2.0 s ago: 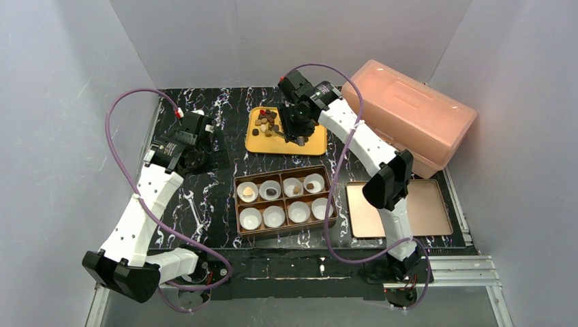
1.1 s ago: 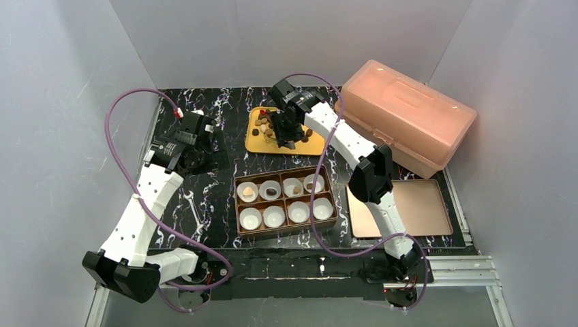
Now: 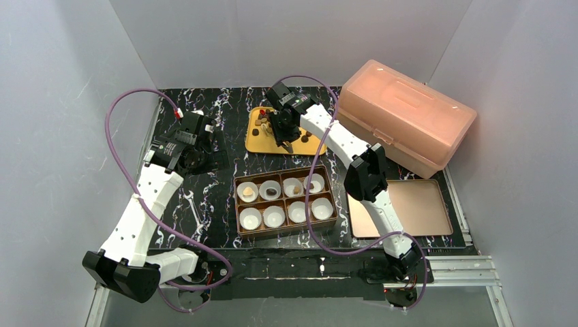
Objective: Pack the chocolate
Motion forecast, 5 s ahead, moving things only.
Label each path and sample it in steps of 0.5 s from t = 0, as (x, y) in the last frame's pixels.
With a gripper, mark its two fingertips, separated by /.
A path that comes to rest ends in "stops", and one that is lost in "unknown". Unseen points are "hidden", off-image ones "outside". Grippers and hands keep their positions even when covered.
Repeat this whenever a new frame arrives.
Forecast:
metal tongs: (278, 138) (280, 134) (284, 130) (290, 146) (282, 185) (272, 201) (270, 213) (270, 215) (271, 209) (286, 183) (302, 158)
caramel-coloured chocolate: (267, 130) (268, 125) (270, 120) (272, 135) (260, 176) (249, 196) (247, 211) (248, 213) stops
robot's right gripper: (279, 144)/(287, 142) (281, 140)/(289, 138) (285, 132)/(293, 131) (291, 152)/(299, 150) (280, 193)/(288, 189) (274, 213)/(282, 207) (274, 219)/(282, 214) (273, 221)/(282, 215) (273, 209)/(283, 203) (292, 167)/(303, 163) (308, 149)/(320, 147)

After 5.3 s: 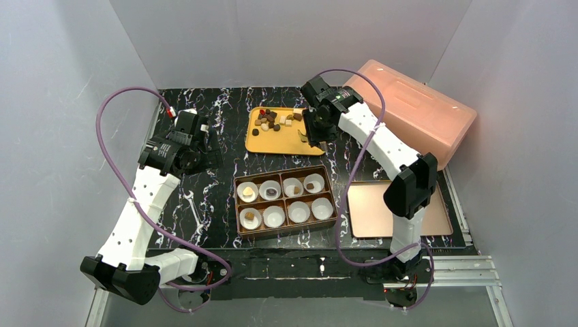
metal tongs: (312, 140) (311, 140) (311, 141) (311, 142) (310, 141) (305, 139) (299, 147) (294, 185) (297, 204) stops
round dark chocolate: (304, 138) (304, 138) (304, 138) (304, 138) (301, 135) (291, 131) (279, 140) (271, 180) (271, 202) (272, 208) (272, 213)
robot's right gripper: (312, 145)/(323, 143) (310, 143)/(320, 142) (311, 143)/(321, 141) (310, 147)/(320, 145) (311, 146)/(318, 145) (310, 142)/(317, 141) (306, 138)/(314, 137) (296, 178)/(303, 175) (300, 206)/(307, 203) (301, 214)/(308, 211) (299, 214)/(308, 210)

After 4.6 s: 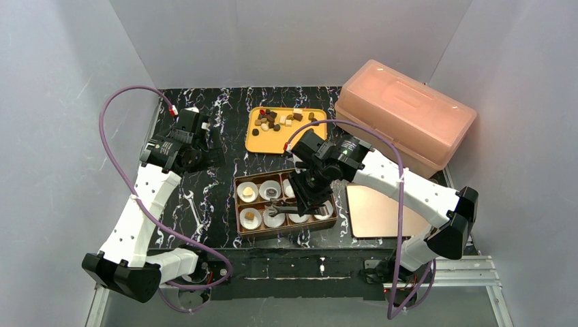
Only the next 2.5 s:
metal tongs: (297, 209) (296, 204) (295, 193) (299, 174) (310, 144) (318, 123)
robot's right gripper: (299, 214)/(308, 210) (298, 214)/(307, 210) (296, 204)/(305, 199) (310, 160)/(321, 158) (319, 137)/(330, 137) (317, 130)/(328, 130)

